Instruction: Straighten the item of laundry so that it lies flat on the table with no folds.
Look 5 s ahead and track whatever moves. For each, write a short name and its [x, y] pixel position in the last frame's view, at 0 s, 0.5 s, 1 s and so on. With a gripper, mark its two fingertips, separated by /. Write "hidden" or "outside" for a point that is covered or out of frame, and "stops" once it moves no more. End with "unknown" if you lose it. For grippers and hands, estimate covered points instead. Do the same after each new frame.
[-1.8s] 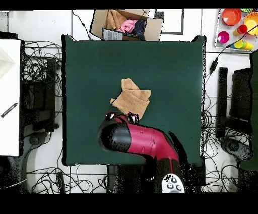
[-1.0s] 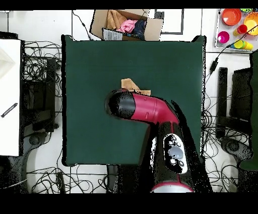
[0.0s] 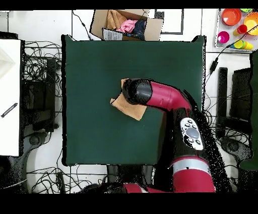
tan towel: [132, 99] [132, 99] [132, 99] [132, 99] [132, 99] [132, 99] [132, 100] [135, 105] [145, 112] [149, 111] [150, 111]
gripper: [133, 84]/[141, 85] [151, 84]/[160, 85] [149, 87]/[157, 87] [144, 93]/[152, 94] [143, 99]/[150, 99] [143, 97]/[145, 97] [144, 97]/[144, 97] [146, 101]/[147, 102] [158, 105]/[159, 105] [165, 103]/[165, 103] [153, 93]/[162, 94]

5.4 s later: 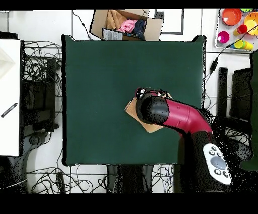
gripper: [147, 90]/[156, 92] [143, 86]/[151, 87] [142, 83]/[150, 84] [137, 85]/[145, 86] [149, 84]/[156, 86] [147, 87]/[154, 88] [151, 91]/[159, 93] [156, 91]/[164, 93] [155, 92]/[162, 93] [156, 94]/[164, 95] [163, 93]/[171, 94]

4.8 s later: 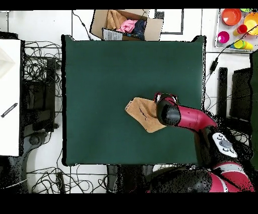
tan towel: [151, 113] [151, 113] [151, 113] [151, 113] [150, 113] [151, 112] [154, 111] [158, 109] [159, 109] [158, 110] [153, 108]
gripper: [161, 93]/[169, 94] [166, 94]/[174, 95] [166, 98]/[174, 99] [166, 98]/[174, 98] [167, 97]/[168, 97] [168, 97]/[168, 97] [172, 96]/[172, 97] [186, 96]/[186, 96] [189, 97]/[190, 97] [187, 101]/[187, 101] [174, 109]/[174, 109]

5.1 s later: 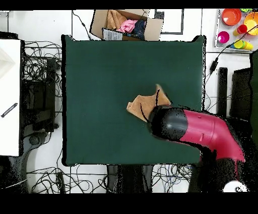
tan towel: [152, 108] [142, 119] [136, 117] [112, 121] [98, 122] [103, 114] [135, 101] [137, 103] [135, 103] [133, 102] [132, 101]
gripper: [170, 112]/[170, 112] [160, 129]/[160, 129] [142, 131]/[142, 131] [113, 132]/[113, 132] [87, 136]/[87, 136] [112, 113]/[112, 114] [159, 93]/[159, 93] [157, 101]/[157, 101] [142, 97]/[142, 97] [137, 95]/[138, 95] [130, 91]/[130, 91]

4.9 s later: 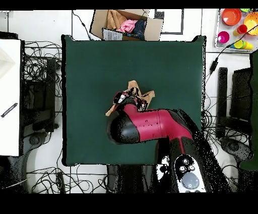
gripper: [132, 92]/[132, 93] [118, 84]/[118, 84] [111, 80]/[120, 82] [120, 75]/[129, 78] [129, 69]/[138, 73] [126, 66]/[135, 69] [126, 71]/[135, 73] [142, 71]/[150, 74] [143, 70]/[151, 73] [141, 76]/[149, 79] [145, 86]/[152, 89]

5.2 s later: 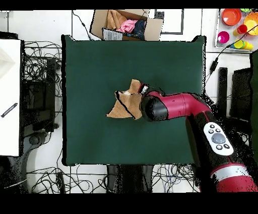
tan towel: [131, 103] [131, 103] [131, 103] [131, 103] [131, 102] [131, 102] [134, 101] [139, 102] [141, 107] [144, 113] [163, 115]
gripper: [146, 85]/[153, 88] [147, 83]/[154, 86] [147, 88]/[154, 91] [145, 91]/[152, 94] [148, 92]/[148, 92] [148, 93]/[148, 93] [154, 94]/[154, 94] [163, 93]/[163, 93] [163, 102]/[163, 102] [161, 119]/[161, 119] [171, 131]/[171, 131]

